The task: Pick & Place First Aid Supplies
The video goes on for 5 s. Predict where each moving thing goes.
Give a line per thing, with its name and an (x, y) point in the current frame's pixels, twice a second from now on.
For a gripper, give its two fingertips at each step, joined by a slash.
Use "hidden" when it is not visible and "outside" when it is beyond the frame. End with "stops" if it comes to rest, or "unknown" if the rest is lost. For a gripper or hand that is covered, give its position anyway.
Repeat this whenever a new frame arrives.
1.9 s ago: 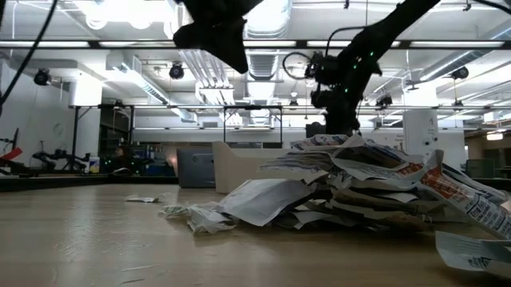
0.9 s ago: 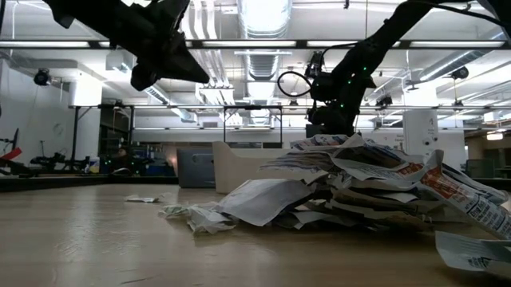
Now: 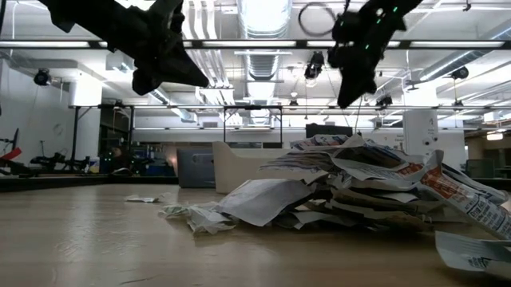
robot's left gripper: (207, 80)/(207, 80) (204, 72)/(204, 72) (201, 77)/(201, 77) (193, 88)/(193, 88) (187, 97)/(187, 97) (179, 101)/(179, 101) (161, 63)/(161, 63) (157, 56)/(157, 56) stops
robot's right gripper: (339, 104)/(341, 107) (376, 78)/(377, 84) (404, 47)/(396, 59) (433, 67)/(419, 77) (393, 76)/(379, 86) (319, 99)/(314, 105) (286, 111)/(285, 118) (287, 149)/(291, 155) (290, 182)/(297, 187) (291, 194)/(298, 197) (307, 207)/(313, 208)

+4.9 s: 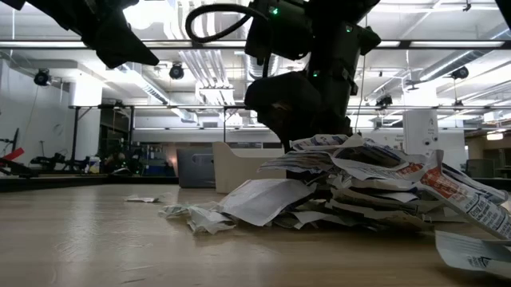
small bandage packet: hidden hidden hidden (287, 21) (277, 48) (278, 97) (279, 138) hidden hidden hidden hidden
robot's left gripper: (156, 59)/(156, 59) (156, 59)/(156, 59) (156, 59)/(156, 59) (157, 58)/(157, 57) (166, 44)/(166, 44) (178, 44)/(178, 44) (179, 50)/(179, 50) (183, 61)/(183, 61) (185, 65)/(185, 65) (184, 67)/(184, 67) (180, 75)/(180, 75)
robot's right gripper: (300, 205)/(307, 207) (332, 212)/(334, 212) (359, 169)/(359, 169) (308, 40)/(308, 40) (274, 48)/(274, 48) (281, 102)/(281, 102) (279, 141)/(279, 141) (276, 158)/(276, 158) (273, 158)/(273, 158) (268, 143)/(268, 144) (270, 124)/(271, 125)

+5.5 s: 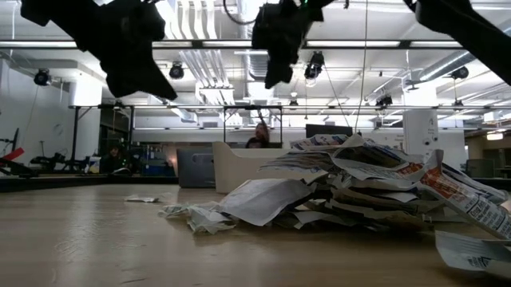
robot's left gripper: (175, 95)/(175, 94) (166, 127)/(166, 127) (167, 126)/(167, 126) (164, 126)/(164, 126) (163, 126)/(163, 126) (164, 127)/(162, 126) (151, 152)/(145, 151) (145, 175)/(137, 175) (145, 188)/(138, 188) (142, 216)/(134, 217) (142, 209)/(142, 209)
robot's right gripper: (268, 83)/(267, 86) (281, 16)/(280, 20) outside outside (398, 22)/(395, 28) (391, 47)/(389, 53) (391, 61)/(387, 67) (396, 66)/(392, 72) stops

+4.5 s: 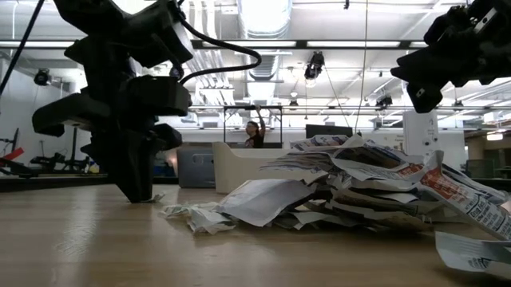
white wrapped bandage: (147, 199) (148, 197) (183, 81) (255, 40) (275, 107) hidden hidden hidden hidden hidden hidden
robot's left gripper: (142, 216)/(134, 217) (142, 209)/(142, 209) (180, 78)/(180, 78) (250, 44)/(250, 44) (272, 105)/(272, 105) (272, 148)/(272, 148) (271, 160)/(271, 160) (266, 154)/(269, 154) (235, 93)/(239, 90) (214, 48)/(219, 40) (195, 95)/(206, 86)

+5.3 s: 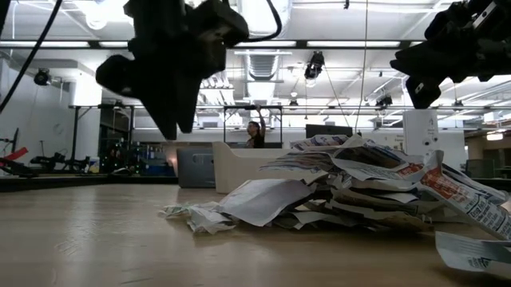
white wrapped bandage: (176, 210) (176, 210) (176, 210) (173, 210) (171, 209) (196, 172) (240, 111) (262, 78) (268, 85) (271, 111) hidden
robot's left gripper: (176, 137)/(189, 132) (188, 157)/(205, 150) (179, 166)/(198, 159) (169, 212)/(189, 208) (152, 229)/(165, 228) (165, 214)/(166, 214) (226, 131)/(226, 131) (270, 55)/(270, 55) (265, 83)/(265, 83) (271, 103)/(271, 103) (277, 140)/(277, 140)

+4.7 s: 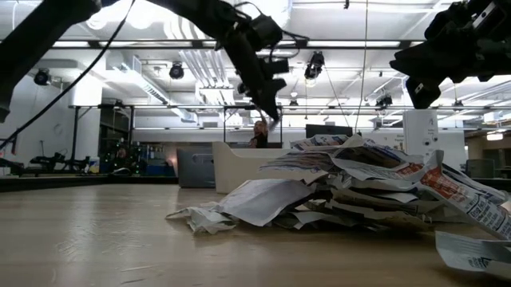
robot's left gripper: (273, 116)/(273, 116) (277, 156)/(277, 156) (275, 162)/(275, 162) (275, 158)/(277, 159) (268, 116)/(271, 115) (249, 81)/(255, 77) (249, 70)/(260, 61) (212, 67)/(229, 57) (188, 144)/(207, 132) (165, 175)/(184, 165) (154, 222)/(176, 216)

